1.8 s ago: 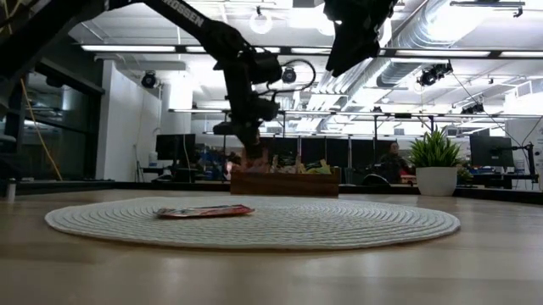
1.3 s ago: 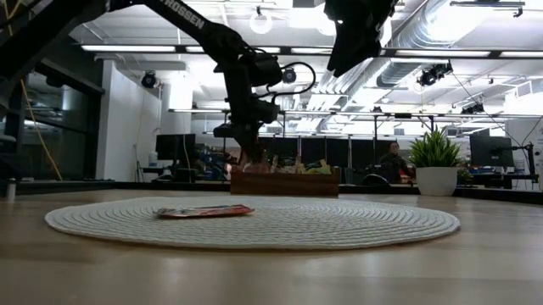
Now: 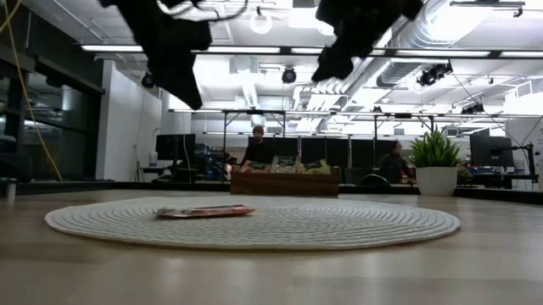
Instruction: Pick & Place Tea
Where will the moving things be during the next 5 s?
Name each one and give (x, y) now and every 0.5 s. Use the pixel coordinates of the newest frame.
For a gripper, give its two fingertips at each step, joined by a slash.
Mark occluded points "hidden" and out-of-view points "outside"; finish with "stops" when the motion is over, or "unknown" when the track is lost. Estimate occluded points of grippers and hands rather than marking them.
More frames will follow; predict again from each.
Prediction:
red tea packet: (205, 211) (205, 211) (205, 211) (205, 211) (204, 211) (199, 210) (195, 210) (195, 210) (201, 210) (203, 209) (208, 200)
round white woven placemat: (253, 221) (253, 221) (253, 221) (253, 221) (252, 221) (249, 222) (246, 223) (246, 223) (240, 219) (240, 217) (248, 216)
robot's left gripper: (198, 94)/(200, 91) (179, 106)/(186, 98) (143, 157)/(150, 148) (120, 170)/(126, 162) (120, 170)/(125, 162) (119, 170)/(125, 162) (131, 164)/(142, 152) (146, 177)/(163, 165) (152, 199)/(172, 186) (166, 198)/(185, 184) (185, 189)/(189, 186)
robot's right gripper: (321, 65)/(313, 78) (299, 64)/(288, 82) (256, 125)/(245, 141) (251, 182)/(242, 192) (235, 177)/(228, 180) (233, 203)/(226, 201) (236, 227)/(230, 224) (236, 229)/(230, 225) (231, 225)/(226, 222) (225, 219)/(220, 216) (224, 219)/(220, 216)

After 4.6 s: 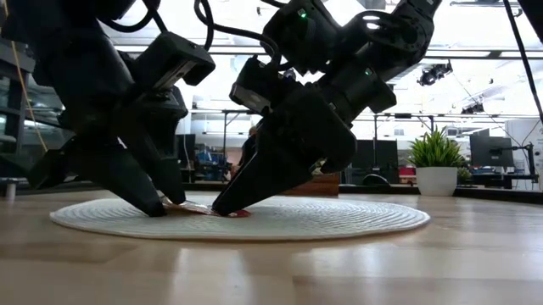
red tea packet: (204, 208) (210, 198) (216, 187) (218, 171) (220, 130) (229, 111) (238, 121) (249, 138) (252, 149) (247, 157) (247, 161)
round white woven placemat: (240, 217) (250, 216) (259, 215) (266, 214) stops
robot's left gripper: (168, 197)/(187, 183) (186, 187)/(188, 186) (190, 185)/(190, 185) (192, 144)/(192, 144) (194, 108)/(194, 108) (219, 88)/(219, 88) (232, 110)/(232, 110) (246, 129)/(246, 129) (247, 130)/(247, 130) (244, 132)/(244, 132) (244, 142)/(244, 142)
robot's right gripper: (225, 219)/(220, 216) (224, 219)/(220, 216) (229, 155)/(226, 161) (268, 109)/(266, 117) (317, 140)/(312, 148) (370, 152)/(359, 160) (351, 124)/(352, 132) (343, 110)/(349, 119) stops

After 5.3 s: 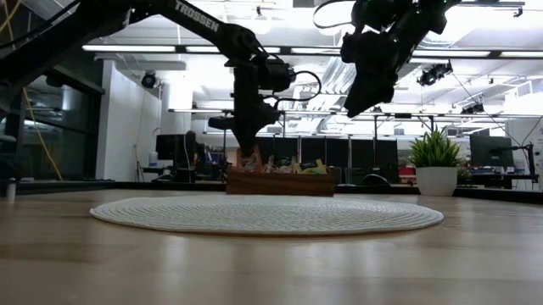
red tea packet: (248, 162) (249, 169) (250, 169) (250, 169) (250, 169) (250, 170) (250, 171) (251, 174) stops
robot's left gripper: (245, 142)/(245, 142) (247, 139)/(240, 141) (256, 116)/(250, 120) (260, 113)/(259, 113) (256, 133)/(256, 133) (258, 147)/(258, 147) (256, 147)/(256, 147) (258, 161)/(258, 161) (260, 162)/(260, 162) (266, 149)/(266, 149) (259, 151)/(259, 151)
robot's right gripper: (345, 109)/(348, 117) (351, 112)/(353, 120) (355, 112)/(357, 120) (374, 77)/(377, 84) (372, 82)/(376, 88) stops

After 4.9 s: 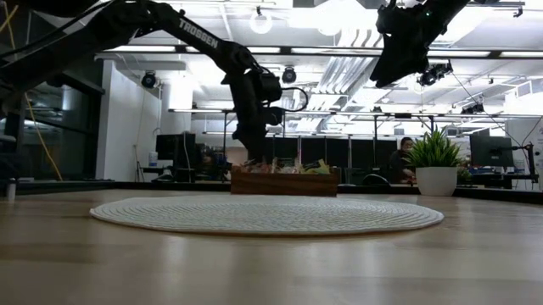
robot's left gripper: (260, 151)/(260, 151) (253, 152)/(253, 152) (252, 152)/(252, 152) (250, 152)/(250, 152) (258, 159)/(258, 159) (260, 162)/(260, 162) (269, 140)/(269, 140) (269, 100)/(269, 100) (291, 44)/(291, 44) (300, 27)/(300, 27) (193, 25)/(193, 25)
robot's right gripper: (370, 82)/(376, 88) (370, 82)/(376, 88) (370, 82)/(376, 88) (370, 82)/(376, 88) (370, 82)/(376, 88) (370, 81)/(375, 88) (370, 80)/(375, 87) (392, 48)/(394, 58) (438, 43)/(439, 60) (432, 41)/(429, 60) (434, 34)/(429, 54)

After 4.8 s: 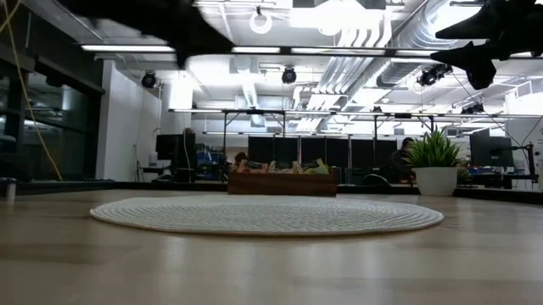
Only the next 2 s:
robot's left gripper: (241, 28)/(241, 28) (157, 35)/(157, 35) (145, 73)/(145, 73) (144, 83)/(144, 83) (142, 94)/(142, 94)
robot's right gripper: (434, 37)/(429, 57) (433, 32)/(429, 55) (429, 37)/(429, 58) (428, 15)/(423, 37) (421, 40)/(413, 60)

